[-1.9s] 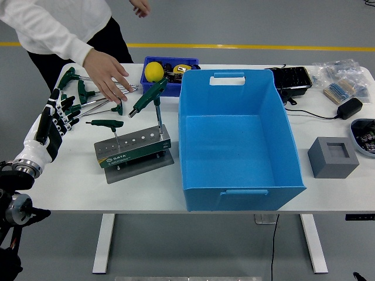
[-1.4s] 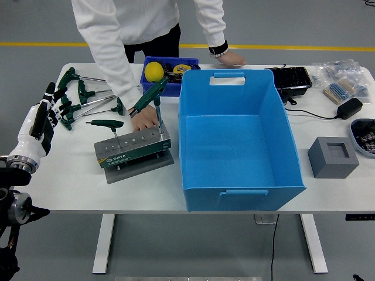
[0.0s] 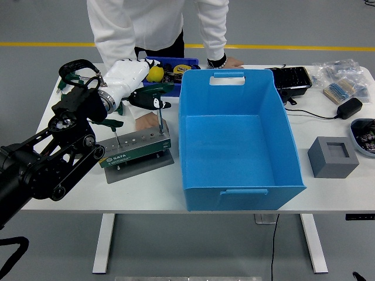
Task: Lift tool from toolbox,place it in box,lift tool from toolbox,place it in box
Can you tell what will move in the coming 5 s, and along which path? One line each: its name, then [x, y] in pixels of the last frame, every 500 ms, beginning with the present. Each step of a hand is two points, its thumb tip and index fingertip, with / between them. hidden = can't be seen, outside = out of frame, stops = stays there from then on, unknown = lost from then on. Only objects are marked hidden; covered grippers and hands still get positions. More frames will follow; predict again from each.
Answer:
large green T-handle hex key: [156, 106] [156, 106] [156, 106] [156, 106] [156, 106] [159, 107] [160, 100] [160, 76] [195, 85] [237, 113] [273, 161]
left robot hand: [170, 105]/[159, 63] [175, 108]/[157, 79] [177, 108]/[155, 83] [177, 105]/[151, 85] [178, 103]/[151, 85] [177, 100]/[155, 85] [172, 95]/[156, 77] [167, 72]/[154, 50] [204, 80]/[190, 54] [249, 100]/[236, 73] [276, 127]/[276, 96]
human hand on the left: [161, 124]/[152, 132] [161, 124]/[152, 132] [161, 124]/[152, 132] [161, 124]/[152, 132] [161, 124]/[153, 132] [163, 124]/[155, 131] [162, 124]/[154, 131] [166, 124]/[155, 131] [158, 125]/[147, 130] [150, 126]/[139, 130] outside

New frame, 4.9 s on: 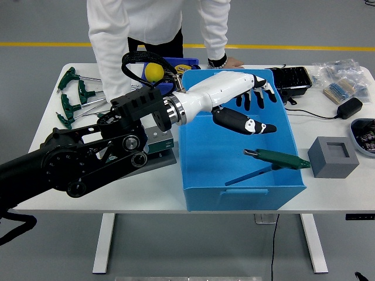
large green T-handle hex key: [271, 165] [281, 145] [274, 141] stops
left robot hand: [275, 129]/[275, 101] [279, 119]/[279, 75] [204, 116]/[202, 87] [153, 122]/[145, 100] [135, 134]/[123, 115] [134, 142]/[121, 122] [139, 143]/[126, 130] [136, 141]/[121, 129] [134, 141]/[119, 128] stops
human hand on the right: [227, 68]/[243, 67] [227, 68]/[243, 67] [227, 69]/[243, 68] [227, 69]/[244, 68] [227, 69]/[244, 68] [227, 69]/[244, 68] [227, 69]/[244, 68] [227, 69]/[244, 68] [227, 66]/[244, 67] [229, 54]/[243, 61] [233, 51]/[243, 57]

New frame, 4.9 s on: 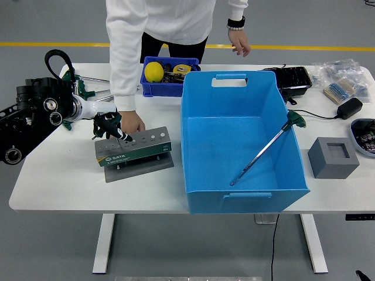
large green T-handle hex key: [276, 139] [276, 139] [276, 139] [276, 139] [276, 139] [276, 139] [273, 137] [254, 132] [232, 146] stops
small green T-handle hex key: [111, 137] [111, 136] [110, 136] [108, 135] [107, 134] [107, 133] [105, 134] [104, 135] stops
grey and green metal tool rack: [135, 154] [134, 154] [134, 154] [132, 154] [131, 154] [131, 154] [130, 153] [129, 153] [127, 153] stops
left robot hand: [131, 140]/[118, 128] [133, 139]/[117, 129] [137, 125]/[120, 133] [138, 119]/[117, 132] [137, 117]/[115, 131] [138, 117]/[115, 132] [136, 121]/[113, 134] [134, 129]/[112, 134] [123, 141]/[110, 122] [115, 143]/[110, 125] [115, 137]/[109, 123]
human hand on the left: [144, 131]/[134, 136] [143, 132]/[130, 136] [142, 132]/[129, 136] [141, 132]/[127, 136] [137, 132]/[127, 136] [137, 116]/[125, 133] [110, 56]/[97, 64] [88, 25]/[74, 30] outside outside outside
human hand on the right: [233, 50]/[244, 56] [233, 54]/[240, 61] [231, 56]/[239, 62] [229, 56]/[237, 63] [228, 50]/[238, 57] [221, 52]/[229, 57] [266, 63]/[277, 73] [253, 112]/[262, 113] [214, 116]/[222, 120] [195, 49]/[202, 52] [162, 20]/[168, 23]

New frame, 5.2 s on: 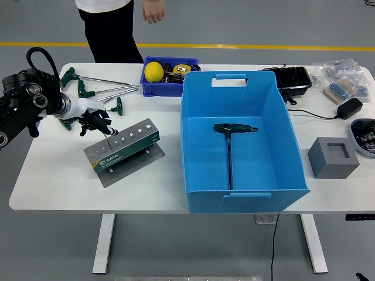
small green T-handle hex key: [101, 132] [101, 129] [103, 120] [104, 106] [112, 87] [157, 63] [223, 87] [247, 117] [248, 146] [253, 176] [258, 177]
left robot hand: [117, 133]/[109, 121] [116, 128]/[108, 117] [118, 119]/[110, 107] [119, 104]/[111, 92] [129, 86]/[121, 72] [175, 62]/[166, 45] [242, 90]/[233, 71] [264, 126]/[260, 107] [259, 144]/[262, 119] [252, 143]/[263, 105] [229, 110]/[233, 63]
human hand on the right: [145, 19]/[150, 23] [73, 38]/[78, 40] [7, 16]/[13, 19] outside outside outside outside outside outside outside outside

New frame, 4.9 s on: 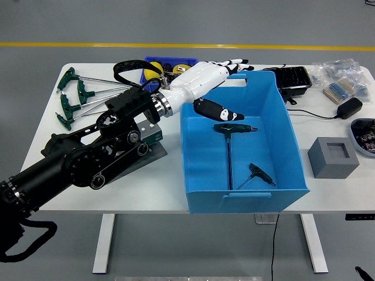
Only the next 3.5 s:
left robot hand: [244, 117]/[253, 68] [168, 80]/[153, 42] [71, 120]/[43, 100] [66, 120]/[51, 109] [36, 93]/[60, 97] [26, 89]/[54, 93] [21, 86]/[49, 90] [16, 88]/[46, 91]
right robot hand: [356, 268]/[362, 280] outside outside outside outside [356, 263]/[355, 277] [356, 263]/[356, 277] outside

